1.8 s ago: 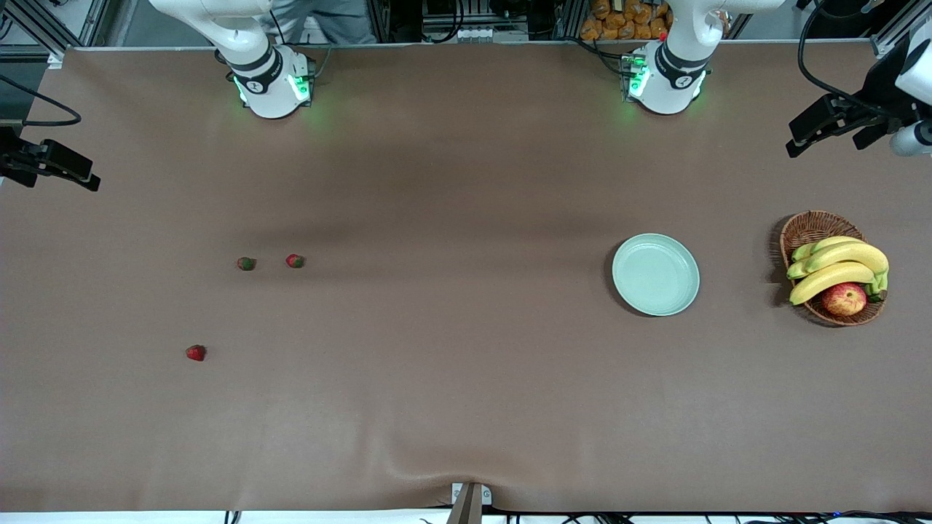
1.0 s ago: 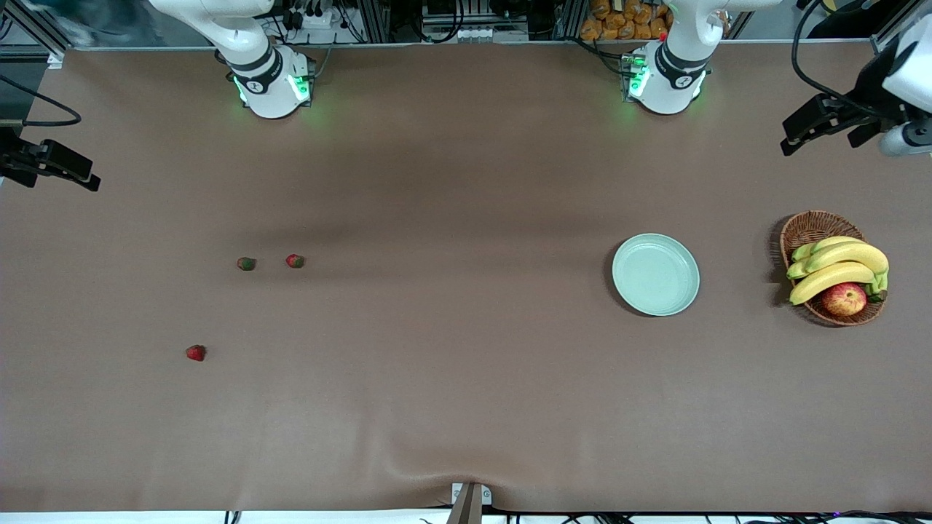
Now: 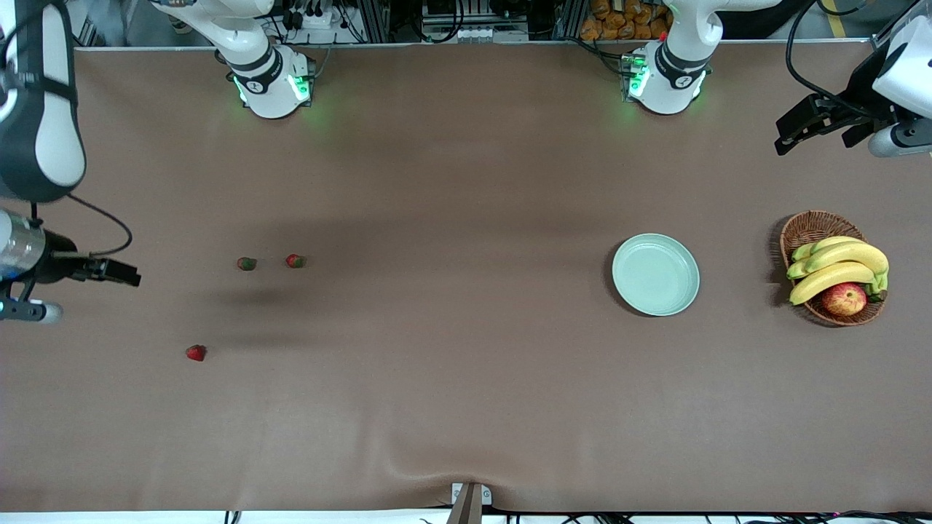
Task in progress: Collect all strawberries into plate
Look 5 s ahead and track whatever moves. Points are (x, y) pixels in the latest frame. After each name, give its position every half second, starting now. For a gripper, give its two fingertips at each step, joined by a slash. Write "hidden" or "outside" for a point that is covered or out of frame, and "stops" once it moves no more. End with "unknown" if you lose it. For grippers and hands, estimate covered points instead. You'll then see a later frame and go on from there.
red strawberry: (197, 352) (197, 352) (197, 352) (197, 352) (197, 354) (199, 359) (215, 363) (297, 362) (381, 334) (444, 307) hidden
robot's left gripper: (780, 151)/(842, 143) (787, 152)/(849, 143) (783, 152)/(845, 144) (768, 157)/(830, 150) (762, 158)/(824, 152) (763, 159)/(825, 153) (767, 159)/(828, 153) (768, 159)/(829, 153) (767, 161)/(829, 154) (747, 167)/(807, 163) (689, 179)/(746, 175)
robot's right gripper: (86, 276)/(135, 281) (119, 326)/(164, 325) (171, 346)/(211, 336) (174, 360)/(212, 341) (173, 360)/(210, 341) (184, 354)/(200, 346) (202, 369)/(214, 361) (292, 364)/(303, 356) (375, 335)/(386, 329) (461, 300)/(474, 296) (503, 283)/(515, 281)

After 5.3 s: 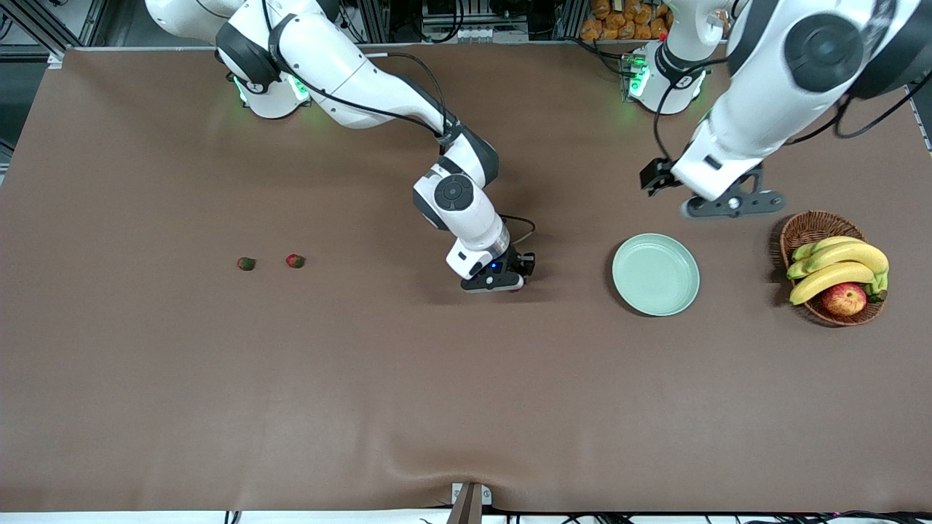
red strawberry: hidden hidden (515, 287) hidden hidden hidden hidden hidden hidden hidden (636, 297)
robot's left gripper: (652, 193)/(704, 189) (618, 224)/(664, 223) (554, 252)/(598, 258) (488, 276)/(529, 279) (497, 289)/(534, 285) (504, 287)/(532, 283) (512, 286)/(524, 285) (558, 297)/(572, 296) (646, 287)/(660, 286) (643, 295)/(669, 295) (630, 285)/(676, 286)
robot's right gripper: (510, 282)/(523, 281) (484, 300)/(522, 298) (391, 326)/(433, 328) (302, 330)/(345, 333) (249, 322)/(290, 329) (210, 316)/(250, 323) (237, 299)/(275, 301) (273, 271)/(310, 271) (279, 261)/(314, 263) (277, 260)/(306, 263) (283, 258)/(301, 260)

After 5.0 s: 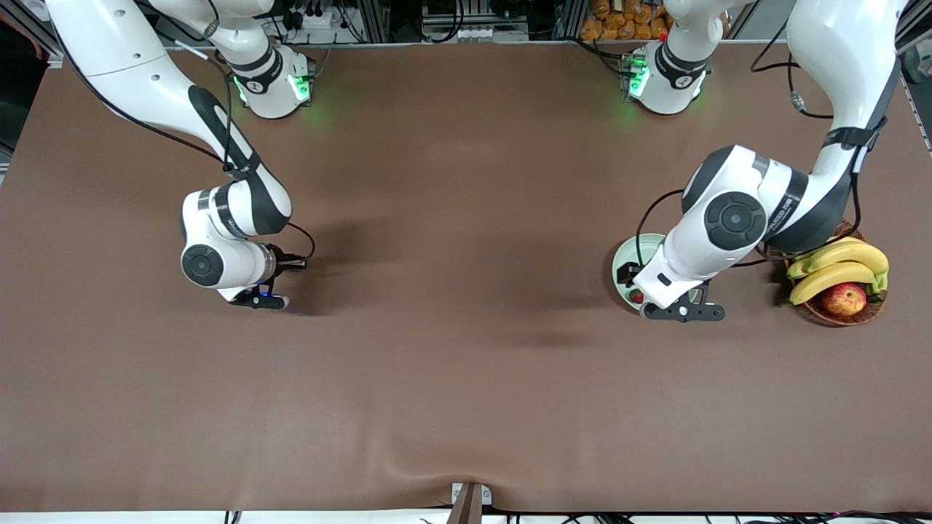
robot's left gripper: (630, 285)/(675, 285) (582, 277)/(627, 273) (531, 256)/(575, 249) (545, 266)/(589, 256) (587, 277)/(630, 260) (595, 279)/(636, 260) (573, 266)/(616, 250) (543, 276)/(581, 258) (491, 295)/(521, 270) (478, 318)/(500, 290) (478, 323)/(496, 299)
robot's right gripper: (284, 258)/(300, 260) (285, 259)/(300, 260) (299, 289)/(316, 289) (333, 300)/(349, 300) (413, 307)/(429, 307) (476, 302)/(491, 302) (476, 312)/(501, 311) (436, 335)/(474, 335) (337, 339)/(377, 340) (261, 313)/(301, 316) (213, 288)/(251, 292)

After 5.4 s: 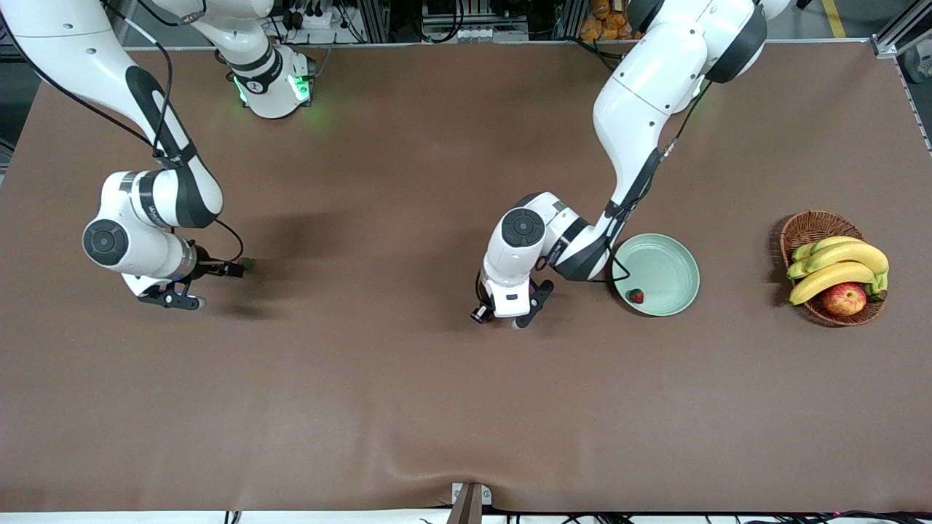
dark leafy strawberry: (246, 263) (246, 263) (246, 263) hidden hidden hidden hidden hidden hidden (489, 300) (489, 300)
robot's left gripper: (482, 320)/(490, 309) (501, 328)/(509, 318) (597, 301)/(607, 292) (658, 286)/(670, 279) (660, 282)/(672, 276) (656, 284)/(667, 278) (655, 284)/(667, 278) (655, 284)/(667, 278) (650, 289)/(675, 276) (619, 286)/(656, 266) (542, 285)/(576, 262)
robot's right gripper: (201, 265)/(237, 272) (221, 251)/(253, 260) (226, 257)/(258, 266) (234, 259)/(256, 265) (243, 257)/(256, 261) (260, 281)/(274, 282) (328, 294)/(343, 294) (403, 307)/(418, 305) (477, 308)/(491, 307) (481, 308)/(505, 306) (422, 340)/(460, 339)

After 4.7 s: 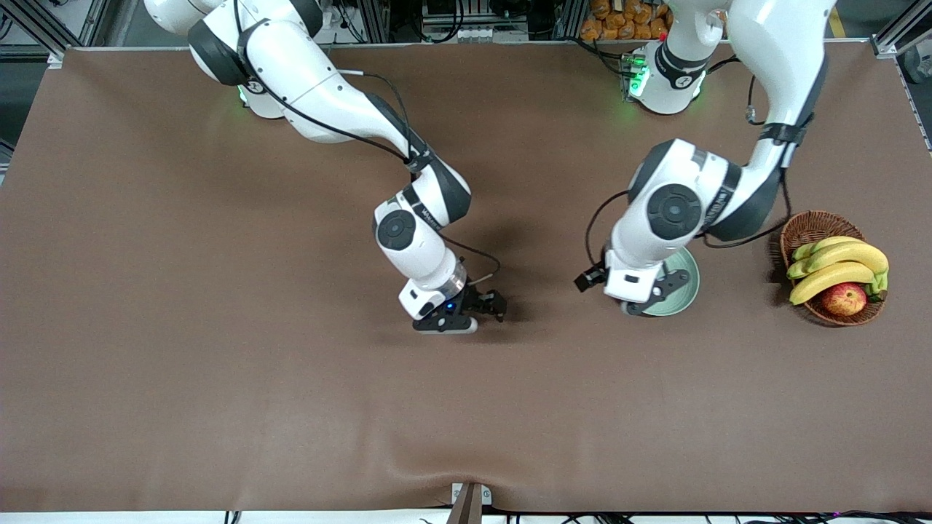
dark leafy strawberry: (489, 300) (489, 300) hidden hidden hidden hidden hidden hidden hidden (668, 253) (658, 250)
robot's left gripper: (586, 284)/(622, 262) (519, 296)/(553, 274) (491, 306)/(531, 305) (475, 296)/(512, 303) (480, 297)/(505, 303) (492, 308)/(505, 312) (589, 313)/(604, 314) (660, 290)/(674, 288) (668, 262)/(683, 259) (668, 264)/(709, 256) (716, 255)/(771, 242)
robot's right gripper: (464, 321)/(498, 319) (381, 351)/(421, 349) (285, 333)/(327, 329) (168, 294)/(216, 288) (74, 226)/(129, 222) (64, 197)/(119, 194) (59, 187)/(113, 188) (57, 188)/(112, 189) (60, 193)/(116, 191) (47, 194)/(105, 192) (43, 193)/(102, 191)

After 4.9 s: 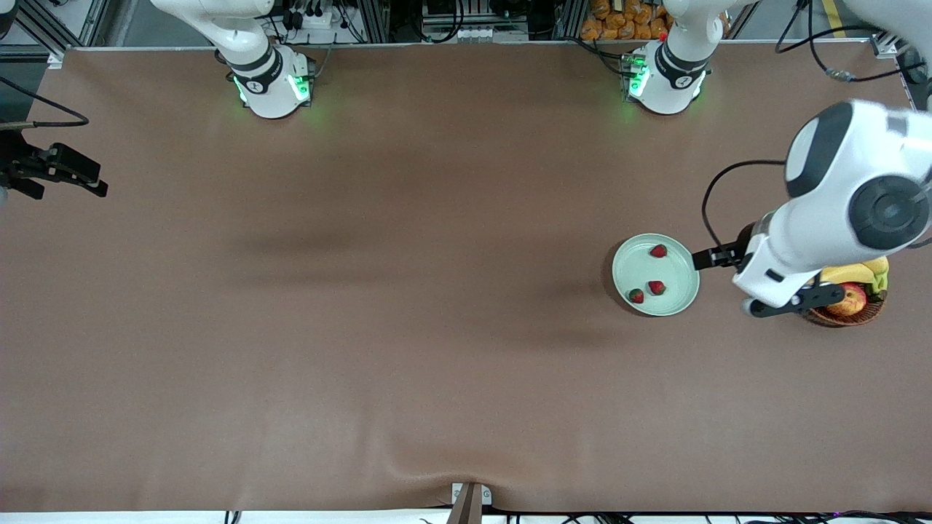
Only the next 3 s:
robot's left gripper: (703, 262)/(754, 251) (741, 213)/(802, 199) (747, 188)/(812, 177) (767, 178)/(831, 166) (787, 159)/(848, 144) (803, 139)/(864, 125) (807, 137)/(869, 126)

